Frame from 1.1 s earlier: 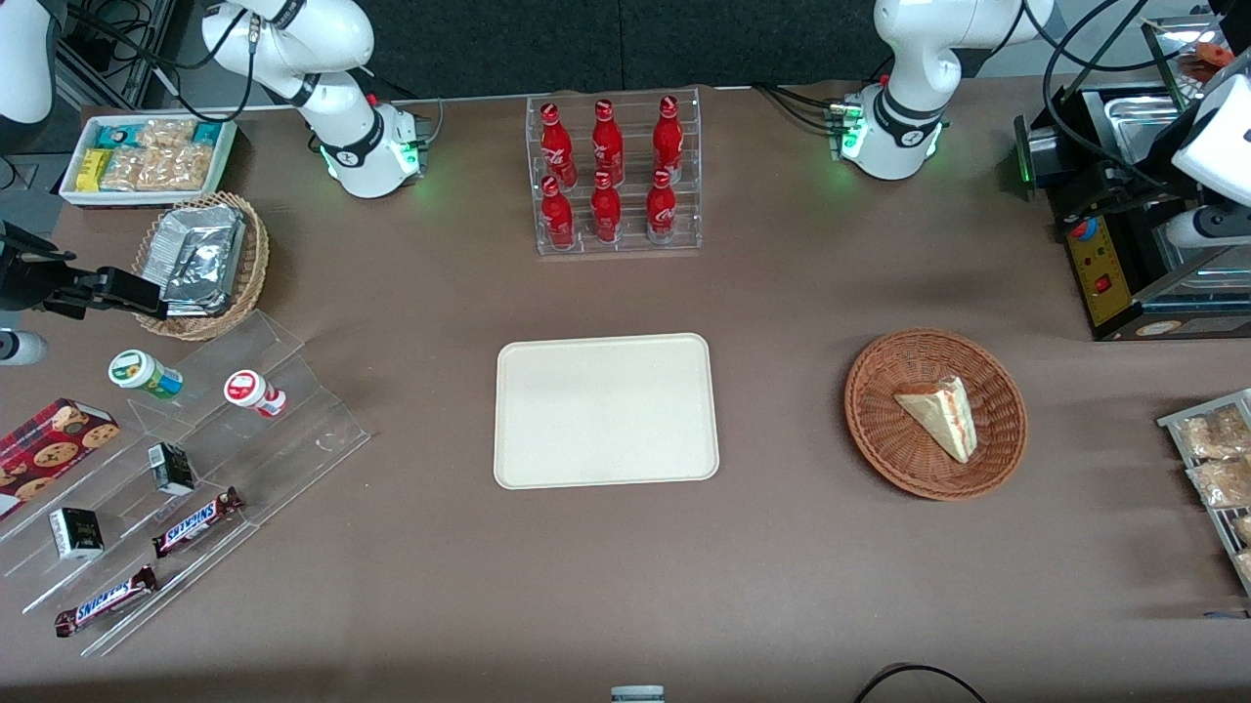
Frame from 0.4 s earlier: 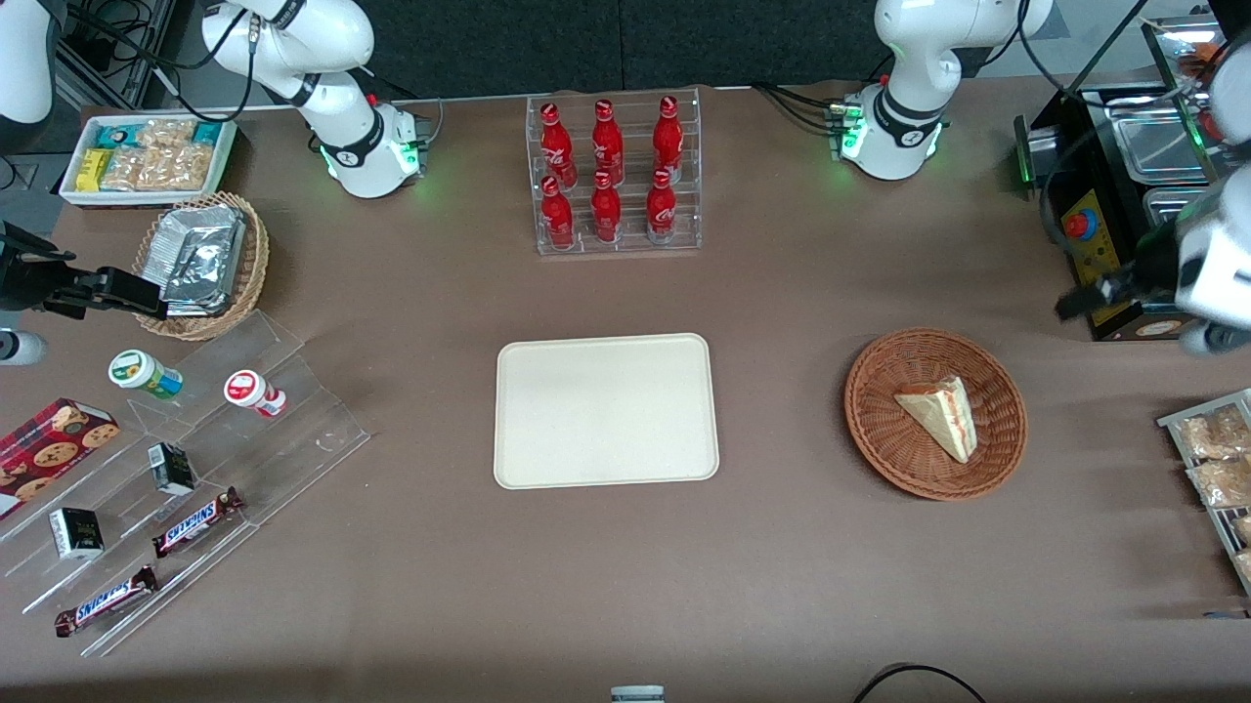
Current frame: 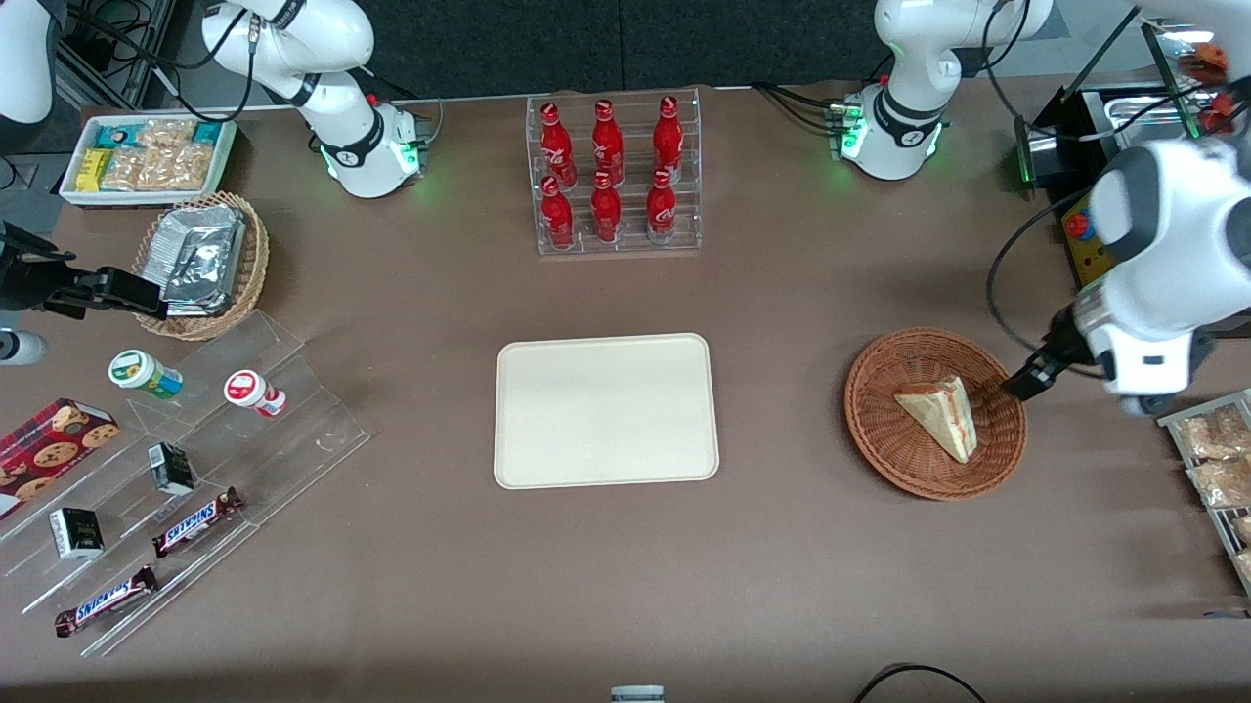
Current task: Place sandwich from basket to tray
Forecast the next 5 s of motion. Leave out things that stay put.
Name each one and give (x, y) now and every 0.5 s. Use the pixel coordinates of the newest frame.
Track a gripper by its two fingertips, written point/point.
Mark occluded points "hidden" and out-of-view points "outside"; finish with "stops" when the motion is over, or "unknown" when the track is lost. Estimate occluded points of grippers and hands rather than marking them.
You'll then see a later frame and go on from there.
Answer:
triangular sandwich: (942, 414) (942, 414) (942, 414) (941, 417) (936, 410) (885, 386) (779, 377) (709, 384) (639, 390) stops
gripper: (1009, 388)/(1046, 344) (953, 421)/(981, 377) (938, 417)/(966, 376) (933, 415)/(953, 386) (928, 402)/(938, 390) (898, 356)/(905, 350) (732, 330)/(741, 326) (639, 345)/(647, 344) (632, 369)/(640, 368) (621, 373)/(648, 368) (634, 358)/(692, 342)

